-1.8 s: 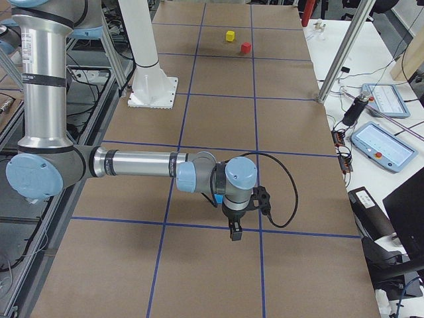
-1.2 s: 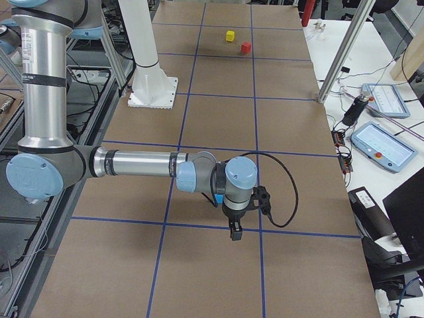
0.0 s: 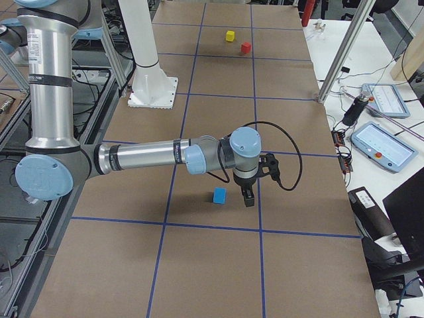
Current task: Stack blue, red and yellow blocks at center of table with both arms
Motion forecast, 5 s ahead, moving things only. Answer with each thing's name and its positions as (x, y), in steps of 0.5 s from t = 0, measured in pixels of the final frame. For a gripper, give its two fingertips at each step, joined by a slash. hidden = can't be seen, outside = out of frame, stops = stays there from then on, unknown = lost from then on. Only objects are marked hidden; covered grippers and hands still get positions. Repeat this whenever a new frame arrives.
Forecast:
blue block: (219, 195) (219, 195) (219, 195) (222, 190) (224, 185) (227, 180) (241, 146) (248, 117) (245, 96) (239, 91) (237, 91)
robot's right gripper: (242, 182)/(248, 203) (233, 176)/(234, 196) (227, 186)/(226, 204) (223, 187)/(222, 205) (219, 189)/(218, 203) (226, 176)/(227, 185) (245, 148)/(247, 156) (247, 113)/(248, 120) (244, 94)/(244, 100) (238, 89)/(237, 95) (237, 88)/(236, 95)

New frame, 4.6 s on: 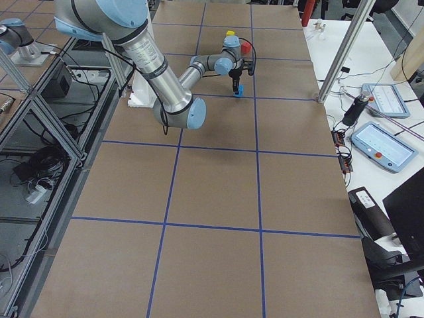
robot's left gripper: outside outside outside outside/(250, 3) (252, 16)/(246, 21) (248, 32)/(241, 38) (249, 42)/(243, 48) (251, 45)/(245, 52) (249, 48)/(243, 54) (249, 49)/(245, 52) (250, 47)/(248, 51)
robot's right gripper: (237, 89)/(237, 95) (237, 87)/(236, 95) (248, 78)/(247, 89) (268, 90)/(270, 102) (279, 128)/(287, 143) (266, 176)/(277, 195) (253, 197)/(261, 219) (252, 198)/(260, 220) (252, 198)/(260, 221) (252, 199)/(259, 222) (240, 210)/(246, 234)

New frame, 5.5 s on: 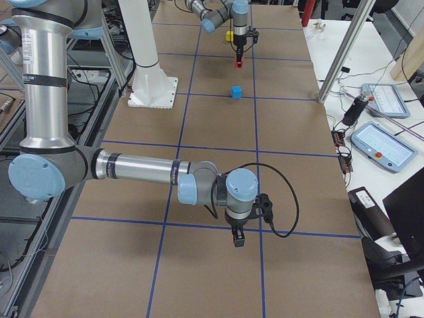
red block: (238, 62) (236, 75) (237, 79) (238, 81) (238, 82) stops
robot's left gripper: (241, 64)/(240, 68) (238, 76)/(239, 81) (239, 80)/(242, 85) (241, 81)/(243, 87) (238, 83)/(240, 89) (237, 85)/(238, 90) (237, 84)/(238, 90) (237, 85)/(239, 90) (238, 84)/(240, 90) (238, 83)/(240, 90) (239, 80)/(240, 89)

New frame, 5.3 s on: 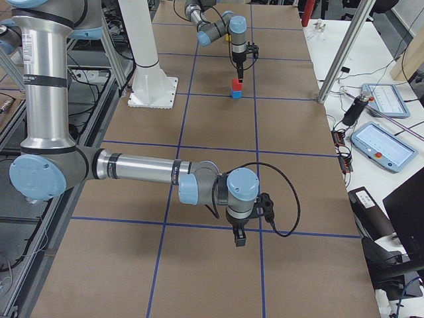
yellow block: (230, 36) (230, 36) (230, 36) (230, 36) (230, 36) (230, 36) (231, 36) (231, 36) (233, 38) (235, 45) (237, 56)
robot's left gripper: (241, 74)/(241, 83) (240, 50)/(238, 59) (238, 28)/(233, 35) (232, 24)/(228, 30) (233, 28)/(230, 34) (233, 30)/(230, 36) (232, 34)/(228, 40) (231, 37)/(228, 40) (234, 36)/(232, 39) (240, 38)/(239, 42) (233, 57)/(234, 62)

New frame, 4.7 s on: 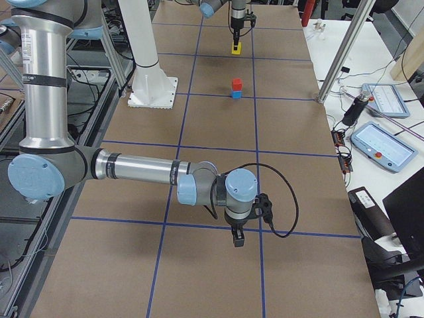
yellow block: (237, 48) (237, 61) (238, 73) (239, 75) (239, 77) stops
robot's left gripper: (236, 46)/(236, 51) (234, 64)/(235, 69) (238, 71)/(239, 77) (239, 74)/(241, 80) (238, 75)/(240, 81) (237, 76)/(239, 81) (237, 75)/(239, 82) (235, 68)/(237, 77) (236, 43)/(234, 52) (242, 16)/(238, 24) (244, 1)/(240, 7)

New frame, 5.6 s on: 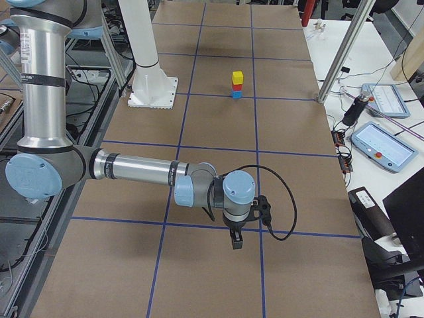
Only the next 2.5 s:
robot's left gripper: (240, 2)/(237, 7) outside/(233, 0) stops

